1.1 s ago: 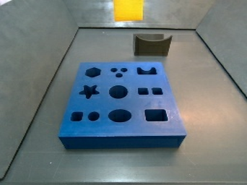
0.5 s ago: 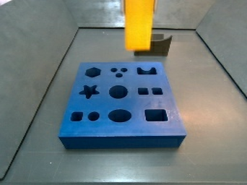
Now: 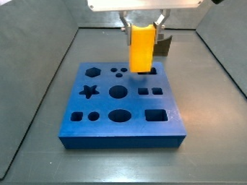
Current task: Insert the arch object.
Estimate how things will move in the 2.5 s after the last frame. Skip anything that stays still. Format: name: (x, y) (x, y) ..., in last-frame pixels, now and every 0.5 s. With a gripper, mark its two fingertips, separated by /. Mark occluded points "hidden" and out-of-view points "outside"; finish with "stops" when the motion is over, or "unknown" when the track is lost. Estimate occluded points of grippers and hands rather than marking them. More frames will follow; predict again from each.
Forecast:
yellow arch block: (142, 47) (141, 47) (148, 49) (151, 51) (149, 55) (147, 60)
gripper: (150, 41)/(133, 42) (149, 42)/(133, 42) (157, 45)/(142, 45) (159, 47)/(143, 47) (155, 51)/(140, 51) (156, 59)/(141, 59)

